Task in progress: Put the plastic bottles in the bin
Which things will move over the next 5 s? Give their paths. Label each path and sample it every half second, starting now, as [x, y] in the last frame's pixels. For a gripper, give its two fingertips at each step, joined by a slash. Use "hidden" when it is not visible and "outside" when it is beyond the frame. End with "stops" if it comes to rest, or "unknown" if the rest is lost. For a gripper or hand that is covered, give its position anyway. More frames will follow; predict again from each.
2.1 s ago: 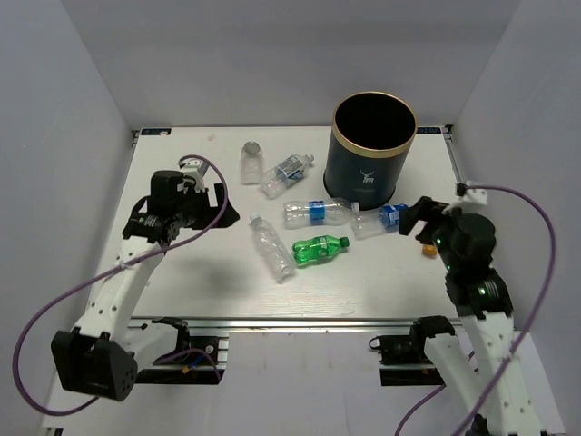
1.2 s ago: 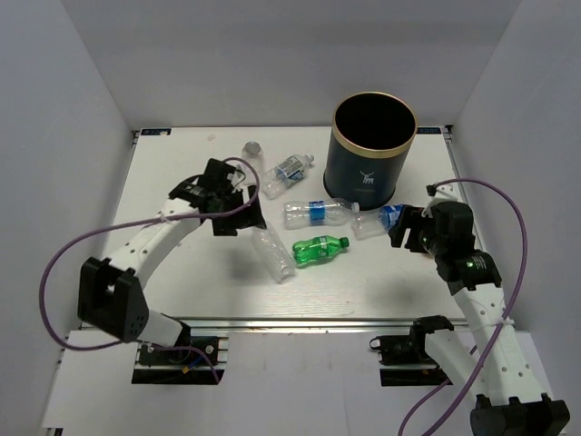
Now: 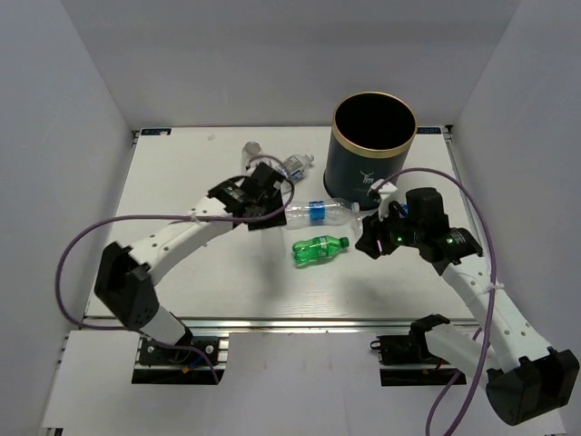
clear unlabeled bottle: [271, 221] [314, 98] [345, 85] [358, 90] [366, 107] [370, 122] hidden hidden hidden hidden hidden
green bottle: [319, 250] [319, 250] [319, 250] [319, 250] [319, 250] [319, 250] [319, 250] [319, 251] [319, 256] [319, 211] [365, 138]
robot's left gripper: [266, 226]/[282, 223] [314, 99]/[330, 96] [350, 89]/[361, 84] [363, 75]/[371, 70] [361, 101]/[377, 91] [345, 102]/[369, 97] [287, 104]/[317, 102] [229, 204]/[259, 205] [219, 220]/[249, 225] [251, 214]/[262, 219] [271, 210]/[291, 228]
robot's right gripper: [356, 245]/[367, 235] [346, 263]/[356, 245] [347, 270]/[357, 251] [347, 270]/[358, 252] [347, 270]/[359, 252] [343, 266]/[355, 248] [334, 262]/[340, 239] [314, 254]/[317, 230] [310, 265]/[310, 251] [300, 218]/[308, 199] [354, 133]/[376, 126]

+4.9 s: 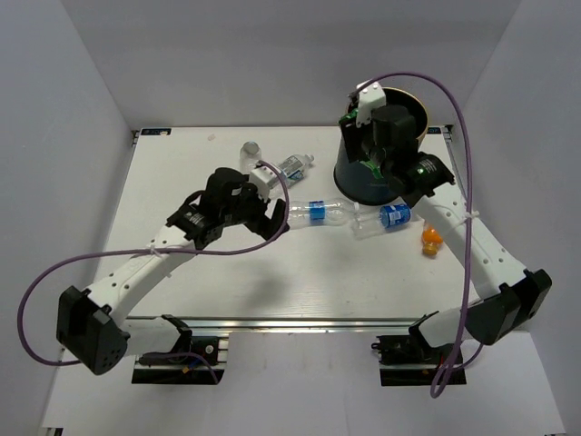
green bottle: [361, 144] [384, 114] [396, 102] hidden hidden hidden hidden hidden hidden hidden hidden
clear bottle with narrow blue label: [320, 213] [320, 213] [320, 213] [320, 213] [321, 213] [350, 143] [365, 104] [375, 75] [377, 95] [389, 132] [389, 132]
robot's left gripper: [268, 209]/[289, 227] [283, 200]/[302, 221] [300, 200]/[316, 221] [310, 197]/[324, 219] [313, 210]/[317, 216] [333, 150]/[342, 163] [370, 89]/[381, 100] [374, 80]/[387, 85] [365, 90]/[391, 95] [353, 96]/[380, 104] [276, 140]/[308, 152]
robot's right gripper: [348, 139]/[370, 130] [373, 100]/[395, 100] [386, 88]/[417, 92] [391, 108]/[423, 113] [391, 141]/[422, 144] [436, 164]/[437, 165] [436, 184]/[451, 193] [431, 210]/[447, 220] [424, 210]/[449, 228] [425, 229]/[450, 246] [426, 238]/[450, 251]

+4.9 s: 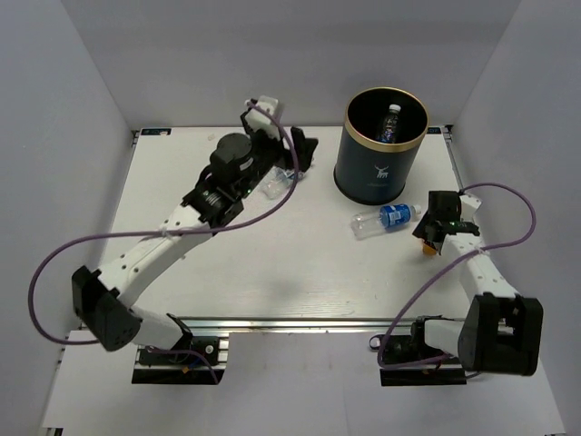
small orange bottle: [433, 233] [435, 231] [441, 221] [458, 132] [427, 87] hidden [363, 134] stops
clear bottle with white printed label: [286, 175] [286, 175] [286, 175] [286, 175] [286, 175] [286, 175] [287, 170] [296, 113] [324, 39] [354, 76] [365, 75]
robot's left gripper: [285, 128]/[317, 139] [254, 173]/[284, 182] [263, 166]/[288, 177] [272, 160]/[295, 173] [274, 161]/[296, 174] [273, 159]/[295, 173] [278, 171]/[290, 179] [288, 128]/[303, 137] [327, 41]/[342, 50] [355, 85]/[365, 88] [369, 81]/[378, 84]
robot's right gripper: [427, 236]/[451, 250] [428, 233]/[445, 241] [431, 223]/[448, 233] [454, 134]/[470, 146] [416, 85]/[430, 93] [395, 92]/[417, 102] [404, 100]/[428, 107] [412, 157]/[418, 159] [412, 180]/[422, 183] [393, 207]/[410, 211] [387, 213]/[404, 216]

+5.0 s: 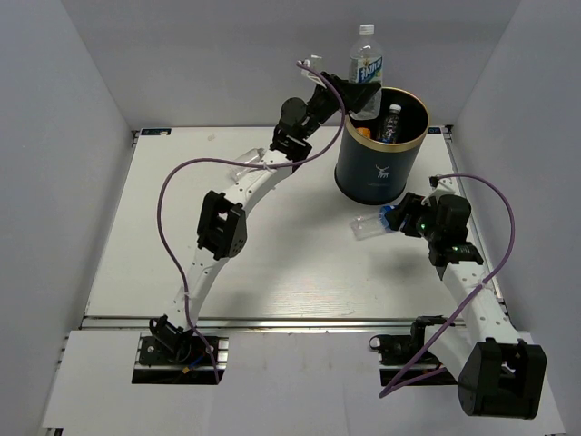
clear bottle with white printed label: [366, 74] [370, 90] [373, 116] [374, 128] stops
clear bottle with wide blue label: [384, 220] [384, 220] [384, 220] [384, 220] [384, 216] [385, 212] [385, 211] [383, 212] [381, 212] [382, 217] [375, 209]
robot's left gripper: [370, 81]/[379, 83] [373, 97]/[386, 97] [371, 98]/[390, 99] [298, 120]/[326, 130] [254, 201]/[281, 212] [246, 214]/[272, 227] [247, 217]/[273, 230] [246, 218]/[272, 231] [239, 225]/[265, 238] [244, 223]/[270, 235] [248, 217]/[274, 230]
robot's right gripper: [386, 213]/[404, 216] [380, 214]/[399, 217] [375, 218]/[398, 218] [372, 220]/[387, 198] [373, 242]/[379, 216] [380, 237]/[385, 212] [376, 230]/[385, 205] [379, 216]/[387, 191] [375, 219]/[381, 194] [373, 230]/[378, 209] [363, 240]/[366, 223]

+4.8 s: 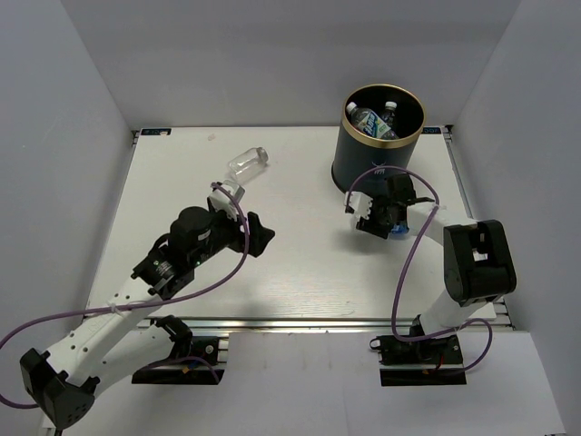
clear bottle with wide blue label: [382, 220] [363, 190] [350, 138] [371, 103] [386, 97] [390, 110] stops
short clear bottle with silver cap: [248, 165] [248, 165] [248, 165] [248, 165] [248, 165] hidden [248, 165] [248, 165] [248, 164] [263, 137] [302, 111]
robot's left gripper: [248, 219]/[274, 231] [246, 216]/[273, 229] [245, 210]/[271, 223] [235, 204]/[264, 215] [239, 192]/[271, 200] [249, 169]/[277, 176] [249, 156]/[272, 168] [240, 146]/[262, 160] [237, 156]/[253, 166] [251, 162]/[268, 169] [305, 62]/[320, 71]
robot's right gripper: [370, 231]/[374, 214] [349, 237]/[353, 221] [333, 141]/[343, 125] [354, 62]/[375, 52] [377, 85]/[408, 80] [386, 104]/[418, 104] [372, 169]/[399, 165] [367, 191]/[394, 185] [369, 193]/[396, 186] [372, 200]/[400, 194] [377, 207]/[405, 202]

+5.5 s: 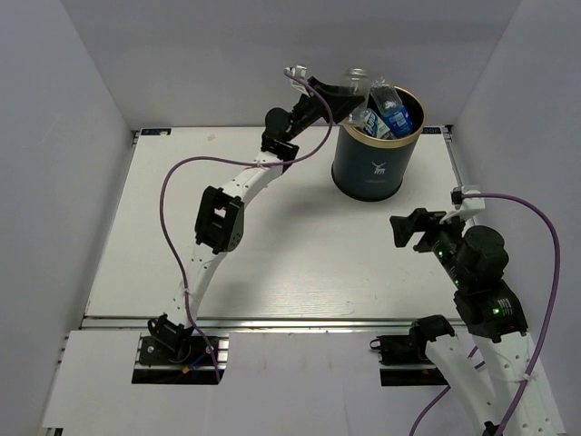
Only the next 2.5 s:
short clear bottle with silver cap: [354, 98] [369, 95] [370, 99] [382, 113] [392, 124] [392, 124]
robot's left gripper: [356, 89]/[362, 96] [372, 84]/[379, 91] [371, 93]/[381, 96] [368, 95]/[384, 98] [365, 89]/[384, 94] [262, 120]/[291, 129]
robot's right gripper: [392, 216]/[423, 214] [389, 221]/[420, 219] [389, 224]/[419, 222] [388, 229]/[418, 227] [392, 229]/[422, 227] [417, 195]/[451, 204]

